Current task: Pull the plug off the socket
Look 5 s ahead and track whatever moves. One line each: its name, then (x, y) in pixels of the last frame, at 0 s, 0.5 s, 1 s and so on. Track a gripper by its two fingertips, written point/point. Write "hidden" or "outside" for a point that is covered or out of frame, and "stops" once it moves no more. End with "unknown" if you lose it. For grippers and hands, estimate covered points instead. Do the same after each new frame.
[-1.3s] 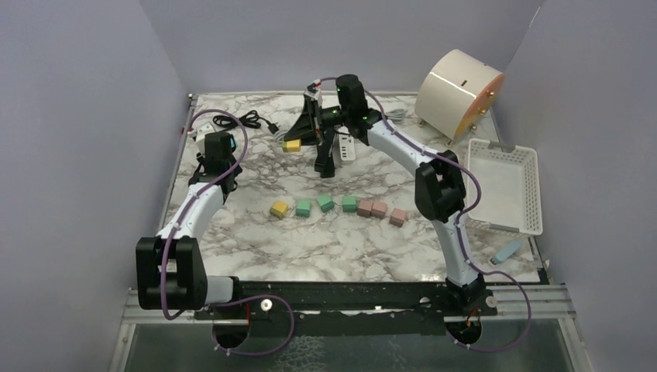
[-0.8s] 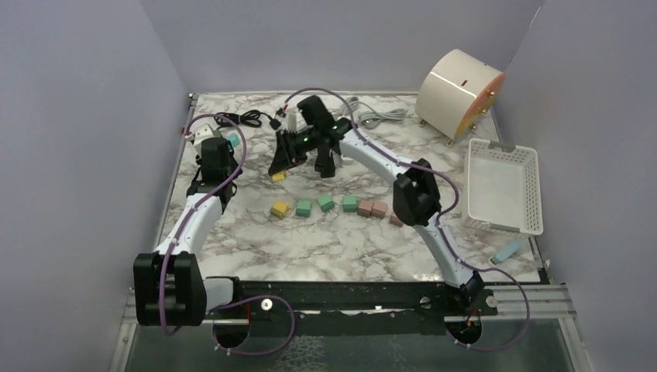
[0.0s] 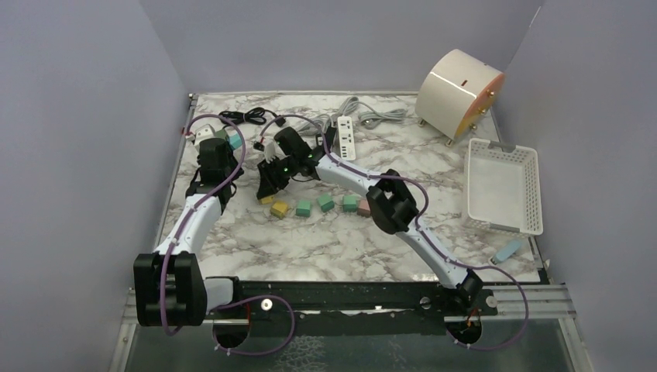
teal plug cube: (234, 141) (234, 141) (245, 138) (265, 136) (278, 141) (280, 143) (281, 141) (285, 137) (291, 139) (295, 147) (298, 155)
green power strip: (222, 149) (222, 149) (231, 147) (249, 141) (259, 140) (262, 140) (264, 138) (270, 135) (274, 135) hidden hidden
robot's left gripper: (227, 168)/(235, 164) (227, 168)/(236, 163) (234, 165)/(243, 161) (251, 160)/(259, 158) (255, 159)/(263, 158) (257, 159)/(265, 158) (258, 161)/(266, 161) (262, 159)/(271, 157) (261, 164)/(272, 161) (261, 172)/(273, 169) (228, 169)/(239, 163)
robot's right gripper: (259, 198)/(262, 195) (260, 203)/(266, 194) (268, 181)/(276, 173) (264, 129)/(276, 135) (264, 145)/(277, 158) (269, 141)/(277, 151) (273, 139)/(276, 145) (279, 135)/(284, 140) (278, 138)/(284, 142) (281, 146)/(288, 147) (293, 162)/(298, 163)

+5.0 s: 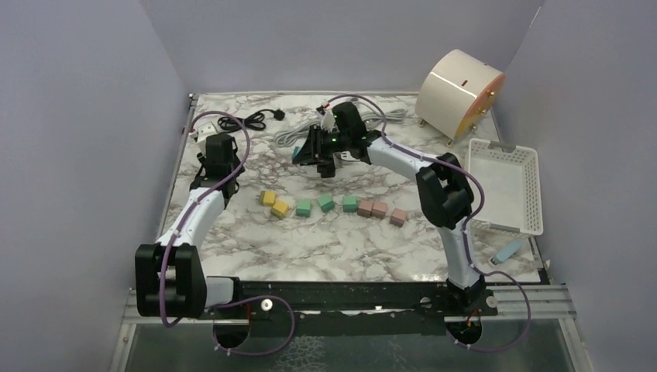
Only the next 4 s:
teal plug cube: (299, 155) (273, 161) (268, 185) (260, 210) (254, 220) stops
green power strip: hidden (223, 140) (233, 151) stops
robot's left gripper: (223, 168)/(234, 163) (226, 158)/(234, 153) (230, 176)/(248, 160) (222, 178)/(242, 161) (222, 190)/(242, 172) (225, 174)/(248, 162) (241, 127)/(270, 124) (251, 122)/(282, 123) (252, 125)/(282, 127)
robot's right gripper: (294, 163)/(298, 164) (273, 165)/(277, 163) (271, 200)/(276, 198) (267, 236)/(272, 233) (261, 228)/(271, 221) (289, 194)/(309, 178) (344, 147)/(376, 136) (369, 152)/(398, 146) (396, 143)/(426, 143)

